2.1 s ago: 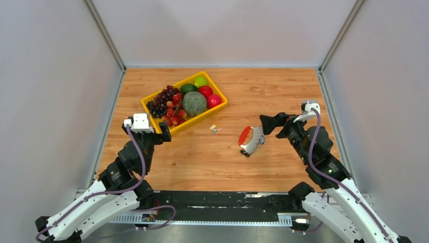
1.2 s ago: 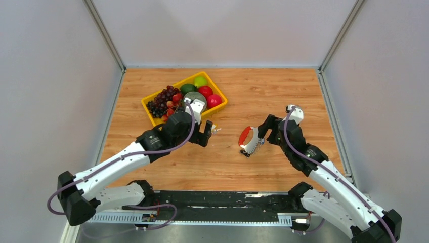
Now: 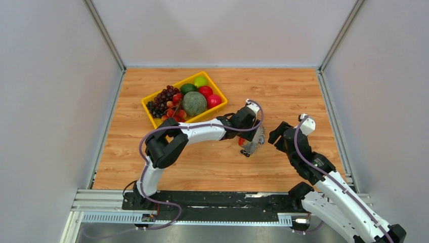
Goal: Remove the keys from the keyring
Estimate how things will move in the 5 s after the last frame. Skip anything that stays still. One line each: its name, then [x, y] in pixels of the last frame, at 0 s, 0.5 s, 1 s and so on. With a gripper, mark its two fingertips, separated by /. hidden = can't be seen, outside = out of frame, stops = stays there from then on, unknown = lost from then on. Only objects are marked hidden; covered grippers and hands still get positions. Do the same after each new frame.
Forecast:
red-handled keyring with keys: [251, 140] [251, 142] [255, 148] [268, 159] [265, 157] [261, 156] [259, 155] [259, 155] [259, 154] [256, 148] [248, 150]
robot's left gripper: [241, 129]/[252, 135] [239, 133]/[245, 135] [236, 136]/[237, 137] [236, 134]/[239, 136] [236, 133]/[241, 135] [229, 130]/[235, 132] [222, 131]/[228, 134] [219, 130]/[226, 134] [215, 132]/[223, 136] [218, 137]/[228, 145] [221, 137]/[229, 152]
robot's right gripper: [272, 133]/[284, 138] [272, 134]/[284, 140] [266, 138]/[278, 143] [265, 145]/[277, 150] [269, 155]/[281, 162] [267, 155]/[269, 157] [263, 149]/[276, 157] [271, 154]/[276, 157] [271, 151]/[271, 151] [258, 141]/[258, 141] [249, 142]/[249, 142]

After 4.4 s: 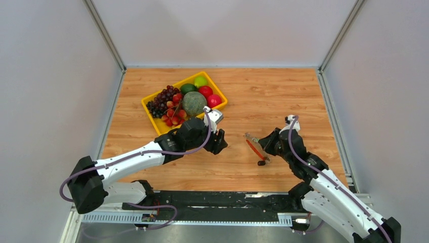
red-handled keyring with keys: [257, 148] [250, 149] [243, 151] [242, 150] [241, 149] [243, 149] [241, 153] [234, 158] [221, 158] [214, 163] [221, 164]
robot's left gripper: [218, 137]/[227, 144] [221, 134]/[230, 149] [224, 140]/[229, 154] [231, 150]/[235, 162] [233, 150]/[236, 161] [238, 155]/[239, 159] [238, 156]/[238, 156] [225, 152]/[225, 152] [216, 148]/[216, 148] [216, 150]/[216, 150] [219, 152]/[219, 152]
robot's right gripper: [260, 141]/[260, 141] [250, 142]/[250, 142] [247, 140]/[247, 140] [246, 138]/[246, 138] [245, 139]/[245, 139] [244, 139]/[244, 139] [246, 137]/[246, 137] [242, 145]/[251, 140] [239, 153]/[245, 144] [238, 155]/[239, 148] [230, 160]/[230, 155]

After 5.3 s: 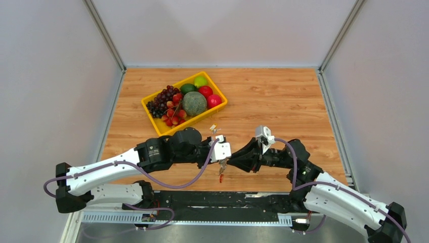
red-handled keyring with keys: [223, 167] [222, 171] [224, 168] [226, 167] [231, 167] [239, 166] [234, 164] [228, 162] [227, 163] [228, 164] [231, 158]
robot's left gripper: [221, 155]/[221, 155] [222, 155]/[222, 155] [223, 154]/[223, 154] [224, 155]/[224, 155] [225, 153]/[225, 153] [233, 160]/[233, 160] [231, 154]/[231, 154] [228, 151]/[228, 151] [228, 155]/[228, 155] [223, 149]/[223, 149] [220, 145]/[220, 145]
robot's right gripper: [227, 161]/[227, 157] [226, 162]/[227, 155] [228, 160]/[229, 153] [230, 155]/[230, 155] [239, 152]/[239, 152] [240, 151]/[240, 151] [243, 151]/[243, 151] [238, 155]/[238, 155] [234, 156]/[234, 156] [236, 157]/[240, 146] [238, 154]/[244, 142]

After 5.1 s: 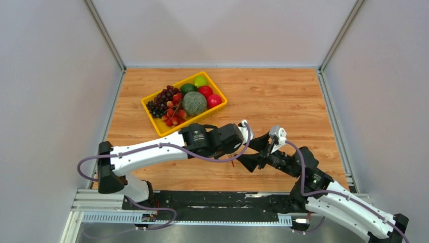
robot's left gripper: [219, 147]/[219, 147] [217, 151]/[217, 151] [221, 155]/[221, 155] [224, 154]/[224, 154] [225, 153]/[225, 153] [226, 152]/[226, 152] [224, 154]/[224, 154] [222, 153]/[222, 153] [224, 153]/[224, 153] stops
robot's right gripper: [234, 155]/[241, 142] [233, 158]/[241, 145] [231, 161]/[238, 149] [232, 158]/[236, 151] [239, 150]/[240, 149] [234, 158]/[239, 149] [240, 154]/[244, 146] [236, 148]/[239, 144] [233, 154]/[234, 150] [233, 152]/[233, 152] [233, 153]/[233, 153]

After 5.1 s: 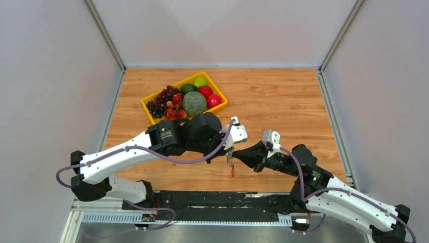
red-handled keyring with keys: [231, 161] [227, 164] [229, 163] [230, 161] [232, 155] [248, 151] [249, 148] [239, 154] [241, 150] [246, 149] [248, 150]
robot's left gripper: [225, 154]/[225, 154] [223, 153]/[223, 153] [223, 155]/[223, 155] [227, 154]/[227, 154] [228, 148]/[228, 148] [237, 147]/[237, 147] [238, 145]/[238, 145] [235, 151]/[235, 151] [236, 147]/[236, 147] [239, 147]/[239, 147] [244, 142]/[244, 142]
robot's right gripper: [232, 153]/[232, 153] [230, 154]/[230, 154] [231, 155]/[231, 155] [235, 155]/[236, 151] [257, 141]/[263, 135] [265, 147]/[271, 142] [262, 149]/[265, 146] [250, 154]/[253, 152] [244, 159]/[247, 156] [243, 155]/[249, 151] [245, 158]/[250, 152]

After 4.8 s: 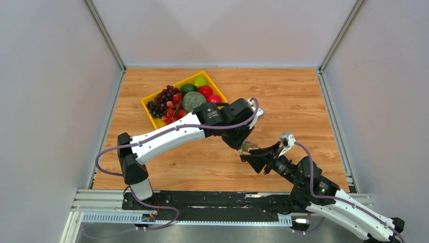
red-handled keyring with keys: [248, 150] [248, 150] [246, 151] [244, 156] [244, 156] [243, 153] [241, 152] [241, 156] [240, 157] [239, 157] [239, 150]
robot's left gripper: [240, 146]/[240, 146] [247, 144]/[247, 144] [244, 151]/[244, 151] [239, 153]/[239, 153] [237, 153]/[237, 153] [237, 153]/[237, 153] [238, 155]/[238, 155] [239, 156]/[239, 156] [239, 156]/[239, 156] [237, 155]/[237, 155] [234, 151]/[234, 151]
robot's right gripper: [244, 156]/[249, 151] [246, 156]/[252, 149] [247, 153]/[255, 143] [244, 156]/[250, 146] [245, 161]/[248, 152] [243, 157]/[248, 149] [242, 155]/[246, 149] [242, 154]/[245, 149] [244, 150]/[244, 150] [240, 156]/[240, 156] [241, 159]/[243, 153]

